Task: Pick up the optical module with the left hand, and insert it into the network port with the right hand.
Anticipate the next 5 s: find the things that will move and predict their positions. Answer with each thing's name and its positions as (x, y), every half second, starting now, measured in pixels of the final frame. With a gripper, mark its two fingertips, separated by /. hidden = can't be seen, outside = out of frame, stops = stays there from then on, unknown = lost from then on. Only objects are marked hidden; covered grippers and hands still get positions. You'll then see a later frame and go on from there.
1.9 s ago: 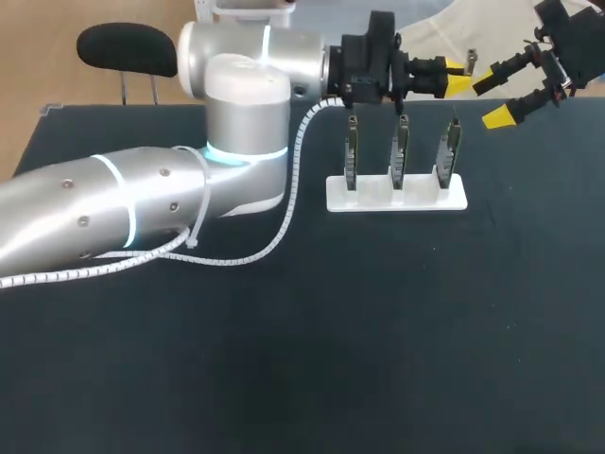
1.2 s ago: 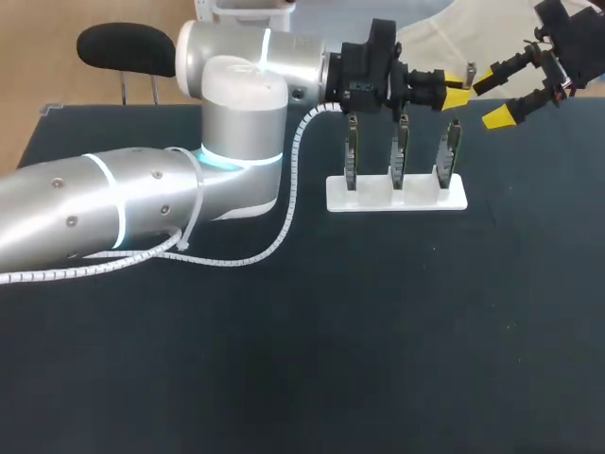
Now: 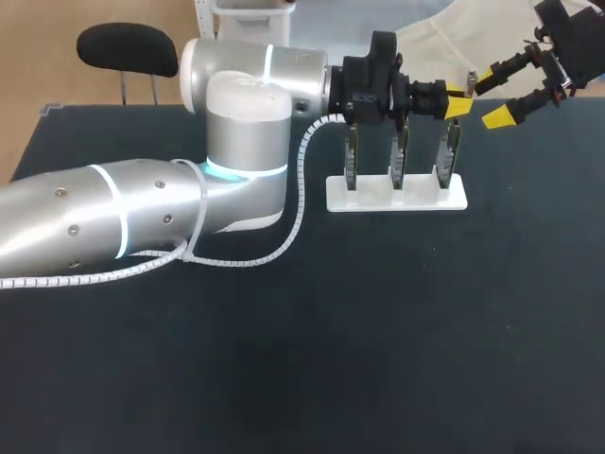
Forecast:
robot's right gripper: (484, 121)/(474, 91) (484, 121)/(474, 91) (484, 121)/(474, 91) (484, 121)/(474, 91) (490, 110)/(480, 78) (490, 96)/(477, 62) (486, 95)/(470, 62) (476, 95)/(462, 61) (473, 94)/(461, 65) (470, 81)/(468, 76) (470, 84)/(468, 79)

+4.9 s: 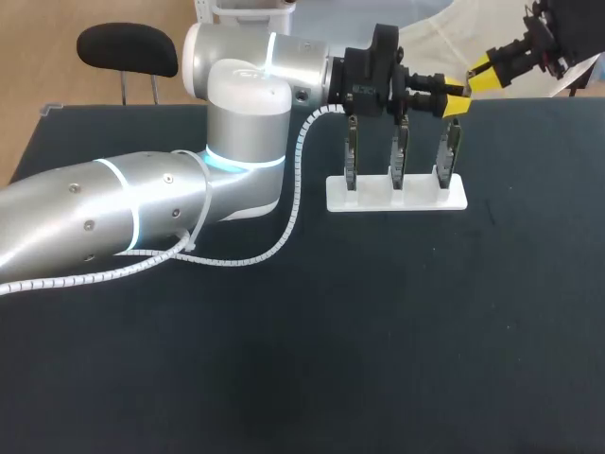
small silver optical module: (467, 90) (467, 90) (468, 90) (470, 90) (470, 90) (470, 90) (470, 90) (470, 91) (466, 97) (463, 101) (461, 104)
robot's left gripper: (465, 94)/(467, 103) (464, 83)/(469, 117) (462, 80)/(466, 117) (442, 89)/(448, 122) (442, 91)/(448, 126) stops
robot's right gripper: (470, 84)/(468, 78) (470, 83)/(468, 78) (472, 84)/(470, 79) (473, 84)/(471, 78) (474, 83)/(472, 78) (474, 83)/(472, 78) (474, 83)/(472, 77) (474, 83)/(472, 78) (469, 90)/(467, 84) (466, 94)/(464, 88) (464, 101)/(462, 95)

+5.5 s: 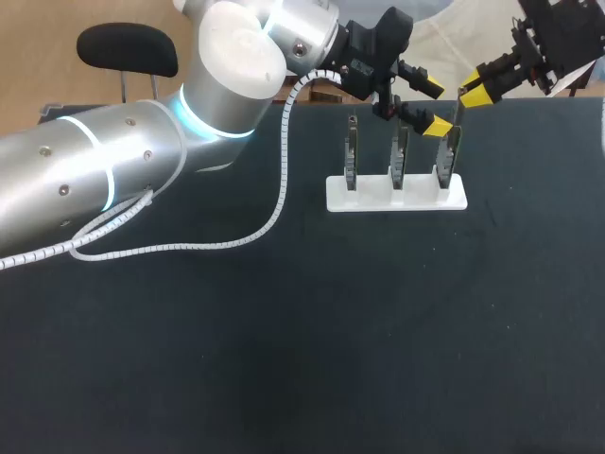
robot's right gripper: (462, 100)/(460, 95) (463, 99)/(461, 94) (461, 99)/(459, 94) (463, 100)/(461, 94) (463, 98)/(461, 92) (464, 98)/(462, 93) (462, 100)/(460, 95) (463, 103)/(460, 98) (461, 106)/(458, 101) (466, 114)/(455, 90) (488, 109)/(475, 79)

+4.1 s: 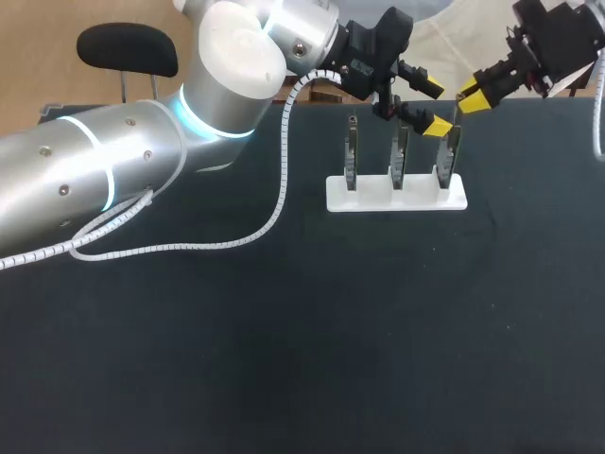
small silver optical module: (457, 113) (456, 116) (456, 119) (456, 121) (456, 121) (456, 121) (456, 122) (455, 129) (455, 133) stops
robot's right gripper: (460, 106)/(457, 101) (468, 111)/(456, 84) (490, 108)/(476, 79) (489, 97)/(482, 81) (476, 85)/(476, 85) (456, 88)/(456, 88) (456, 96)/(456, 95) (454, 104)/(454, 104) (454, 108)/(454, 108) (456, 113)/(456, 113) (454, 115)/(454, 115)

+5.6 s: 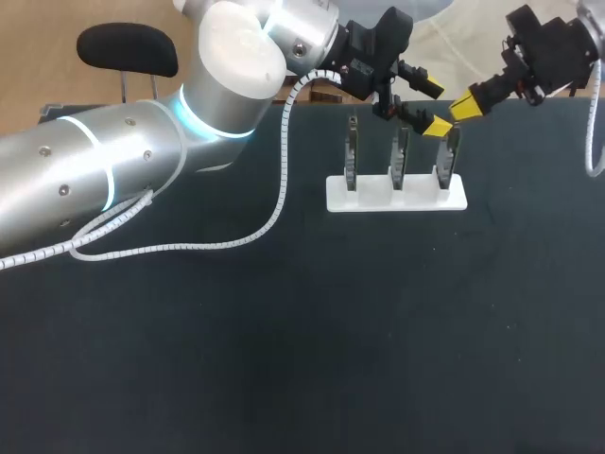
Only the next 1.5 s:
robot's left gripper: (441, 95)/(446, 129) (441, 95)/(446, 129) (442, 84)/(447, 119) (422, 49)/(429, 87)
robot's right gripper: (453, 113)/(453, 113) (459, 93)/(459, 93) (473, 91)/(473, 91) (480, 82)/(480, 82)

